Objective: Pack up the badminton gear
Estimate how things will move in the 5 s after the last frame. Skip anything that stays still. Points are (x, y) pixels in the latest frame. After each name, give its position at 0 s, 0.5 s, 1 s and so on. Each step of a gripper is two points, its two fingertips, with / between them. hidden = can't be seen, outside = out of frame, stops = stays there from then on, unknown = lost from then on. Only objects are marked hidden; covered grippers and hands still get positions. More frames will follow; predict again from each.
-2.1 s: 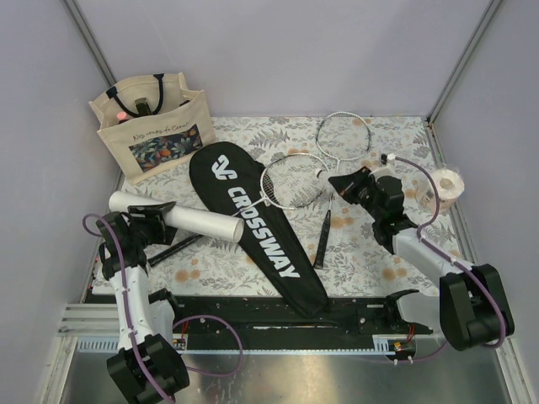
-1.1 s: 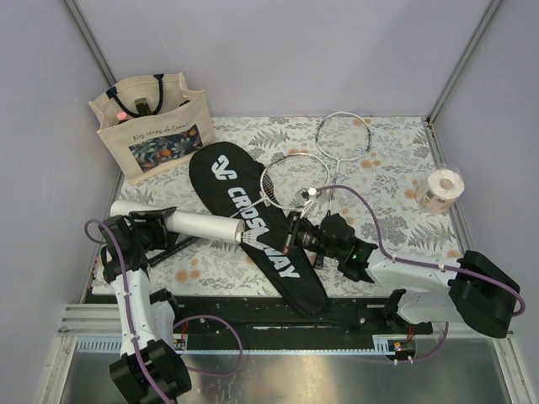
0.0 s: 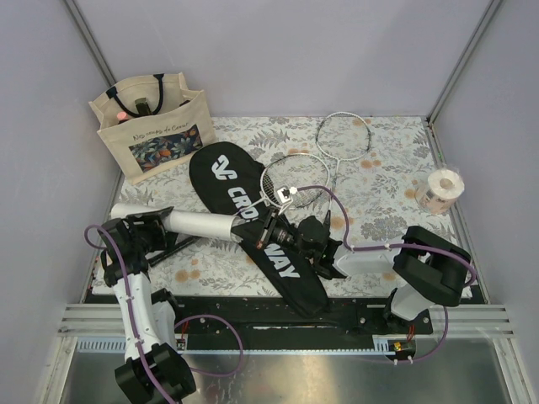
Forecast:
white shuttlecock tube: (174, 221) (178, 224) (179, 223) (180, 223) (184, 223) (184, 224) stops
clear plastic tube lid: (352, 223) (352, 223) (352, 223) (352, 223) (352, 223) hidden hidden hidden hidden (349, 215) (314, 219)
robot's right gripper: (232, 228)/(232, 228) (240, 228)/(240, 228) (238, 230)/(238, 230) (230, 229)/(231, 229) (254, 235)/(263, 234) (333, 231)/(341, 237) (358, 241)/(364, 247) (360, 244)/(366, 250) (363, 246)/(363, 247) (359, 222)/(359, 222) (320, 215)/(320, 215)

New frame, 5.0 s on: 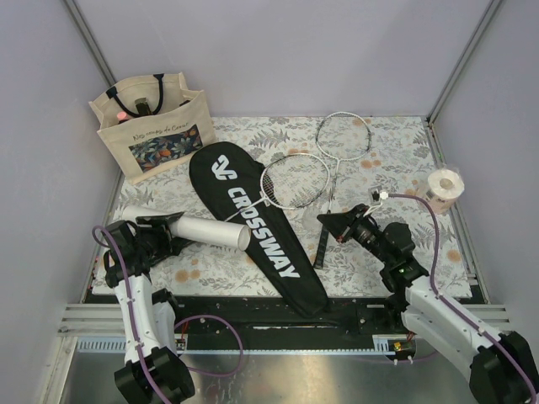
clear plastic tube lid: (312, 220) (281, 231) (257, 238) (250, 239) (249, 239) (248, 239) (247, 239) (246, 239) (250, 243) (250, 242) (252, 237)
robot's right gripper: (319, 215)/(319, 215) (287, 229)/(287, 229) (260, 228)/(260, 228) (256, 227)/(256, 227) (254, 229)/(254, 229) (253, 231)/(253, 231) (253, 229)/(253, 229) (249, 230)/(251, 229) (248, 232)/(252, 230) (253, 233)/(253, 233) (255, 223)/(255, 223)

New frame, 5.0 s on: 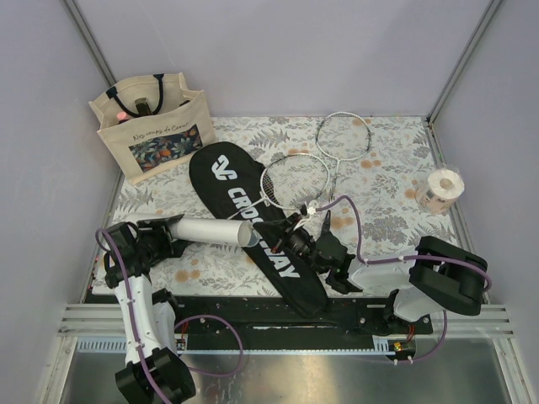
white shuttlecock tube: (188, 230) (190, 230) (190, 230) (190, 228) (190, 224) (190, 221) (191, 219) stops
clear plastic tube lid: (252, 237) (254, 234) (257, 229) (249, 218) (242, 209) (243, 207) (241, 205) (240, 203) stops
robot's right gripper: (255, 223)/(255, 223) (259, 223)/(259, 223) (263, 217)/(263, 217) (257, 208)/(257, 208) (249, 201)/(249, 201) (249, 200)/(249, 200) (242, 201)/(242, 201) (247, 199)/(247, 199) (243, 194)/(243, 194) (244, 194)/(244, 194) (241, 200)/(245, 198)

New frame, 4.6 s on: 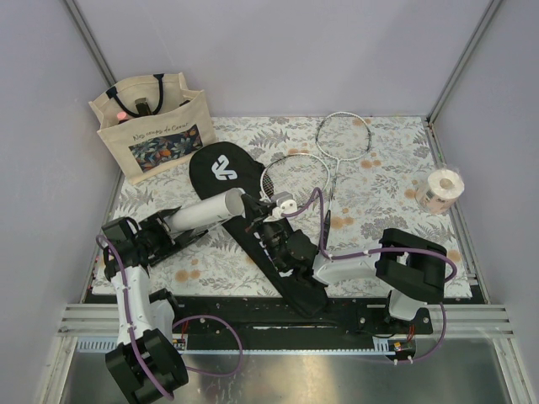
white shuttlecock tube: (191, 216) (189, 217) (185, 217) (181, 215) (178, 213) (179, 213) (182, 214) (183, 215) (195, 215) (216, 216) (233, 215)
clear plastic tube lid: (237, 202) (235, 206) (233, 209) (233, 211) (233, 213) (236, 216) (239, 221) (242, 228) (252, 247) (263, 262) (272, 265)
robot's left gripper: (193, 226)/(181, 208) (193, 227)/(182, 209) (192, 226)/(182, 207) (185, 222)/(177, 203) (180, 221)/(172, 202) (184, 220)/(177, 200) (185, 221)/(178, 202) (185, 221)/(179, 201) (194, 220)/(196, 201) (216, 218)/(222, 201) (223, 220)/(233, 201)
robot's right gripper: (243, 194)/(243, 194) (241, 202)/(246, 199) (236, 205)/(244, 200) (233, 208)/(242, 204) (232, 215)/(243, 209) (246, 221)/(263, 210) (242, 227)/(258, 215) (246, 233)/(262, 220) (251, 230)/(272, 214) (233, 251)/(254, 236) (235, 245)/(251, 237)

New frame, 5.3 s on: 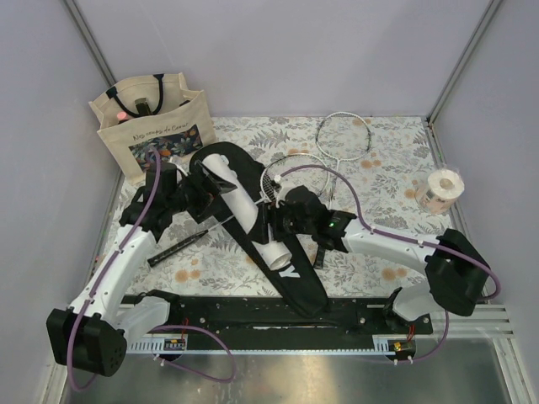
white shuttlecock tube: (246, 212) (334, 162) (368, 166) (387, 170) stops
clear plastic tube lid: (280, 261) (336, 218) (362, 210) (378, 212) (381, 214) (376, 211) hidden hidden hidden (376, 214) (377, 215)
white badminton racket with black grip: (251, 205) (251, 205) (251, 205) (251, 205) (251, 205) (251, 205) (251, 205) (251, 206) (251, 207) (237, 200) (248, 198)
robot's left gripper: (220, 207)/(235, 186) (195, 207)/(219, 192) (184, 212)/(210, 199) (183, 213)/(210, 200) (173, 212)/(201, 200) (179, 216)/(207, 208) (185, 217)/(211, 216) (201, 224)/(221, 227) (207, 231)/(219, 234) (218, 232)/(219, 232) (236, 228)/(237, 228)
robot's right gripper: (248, 236)/(264, 231) (324, 186)/(343, 188) (362, 181)/(383, 185) (374, 184)/(398, 184) (379, 179)/(405, 181) (326, 193)/(344, 197) (294, 210)/(308, 212) (294, 208)/(306, 208) (294, 210)/(306, 210) (292, 212)/(303, 216) (271, 211)/(281, 218)

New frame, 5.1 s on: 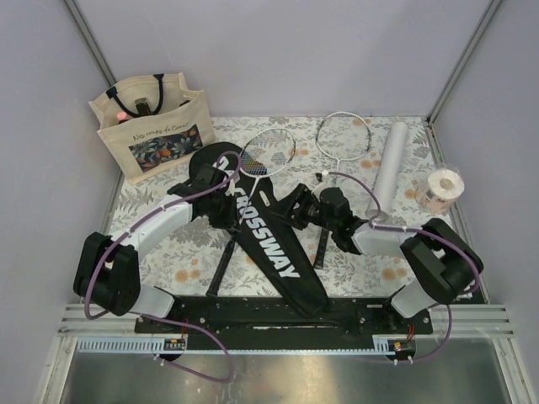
white badminton racket with black grip: (250, 198) (255, 195) (262, 192) (300, 180) (330, 171) (340, 171) (341, 173) (337, 178) (326, 195) (319, 222) (310, 237)
black Crossway racket cover: (253, 221) (253, 221) (254, 221) (256, 221) (256, 222) (256, 222) (257, 222) (257, 220) (258, 209) (254, 201) (257, 201)
robot's left gripper: (238, 229)/(239, 229) (247, 229)/(248, 229) (252, 227)/(257, 226) (239, 217)/(256, 212) (252, 208)/(266, 203) (271, 208)/(283, 204) (277, 206)/(277, 206) (277, 201)/(277, 201) (274, 191)/(274, 191) (267, 182)/(267, 182) (273, 183)/(273, 183)
robot's right gripper: (268, 207)/(277, 215) (246, 206)/(255, 214) (251, 216)/(251, 216) (289, 202)/(289, 202) (318, 210)/(318, 210) (328, 218)/(328, 218) (329, 220)/(329, 220) (328, 221)/(328, 221) (318, 235)/(318, 235) (317, 259)/(317, 259) (311, 267)/(311, 267)

